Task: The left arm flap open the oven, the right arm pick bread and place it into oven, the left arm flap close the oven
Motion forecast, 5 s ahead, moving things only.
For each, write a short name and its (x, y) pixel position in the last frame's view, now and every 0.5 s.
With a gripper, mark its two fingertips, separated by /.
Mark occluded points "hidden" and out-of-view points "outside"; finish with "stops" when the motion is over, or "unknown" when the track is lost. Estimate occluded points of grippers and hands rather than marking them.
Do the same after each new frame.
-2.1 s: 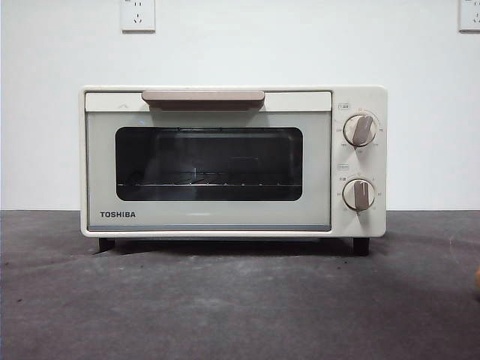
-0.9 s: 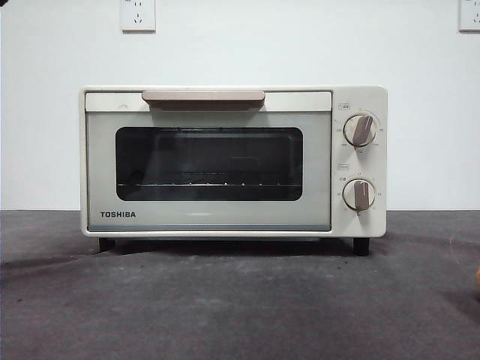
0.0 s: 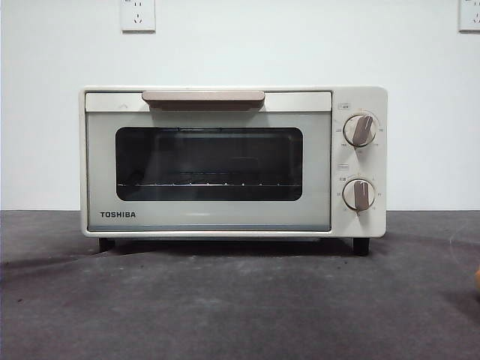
golden bread: (478, 281) (478, 281) (478, 281) (478, 281) (478, 281) (466, 198) hidden hidden hidden hidden hidden
left gripper: outside outside outside outside outside (21, 10)/(25, 6) (76, 21)/(81, 16) (139, 51)/(145, 46) (185, 88)/(191, 83) (188, 92)/(193, 88) (180, 98)/(186, 94)
right gripper: outside outside outside outside (475, 272)/(478, 272) (462, 148)/(478, 142) outside outside outside outside outside

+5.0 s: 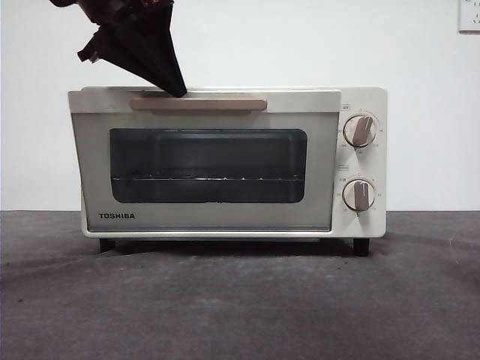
oven door with glass window: (206, 160) (203, 164) (198, 197) (195, 254) (193, 258) stops
golden bread: hidden hidden hidden hidden hidden (325, 45) (272, 126) (250, 162) (259, 159) (256, 173) (256, 173)
left gripper: (180, 97)/(186, 93) (170, 116)/(176, 111) (138, 187)/(146, 181) (150, 195)/(159, 187) (143, 148)/(152, 141) outside outside outside outside outside outside
right gripper: outside outside outside outside outside (310, 20)/(347, 40) (261, 107)/(291, 115) (243, 150)/(268, 155) (249, 146)/(275, 153) (221, 148)/(278, 166) (258, 94)/(322, 117)

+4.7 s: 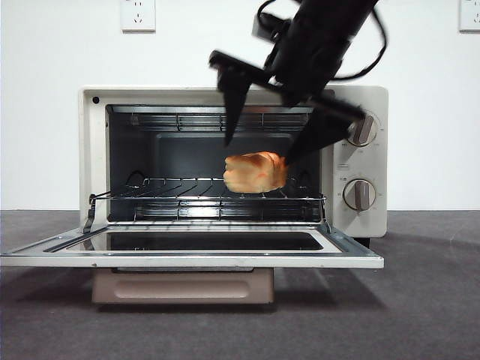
oven door with glass window: (193, 258) (193, 258) (193, 258) (193, 258) (194, 257) (196, 224) (203, 177) (208, 160) stops
left gripper: outside outside (13, 151)/(22, 145) (5, 235)/(9, 230) (4, 291)/(10, 285) (28, 267)/(35, 260) (71, 181)/(75, 176) (87, 107)/(89, 103) outside outside outside
right gripper: (227, 146)/(284, 165) (277, 62)/(345, 88) outside outside outside outside outside outside outside outside outside

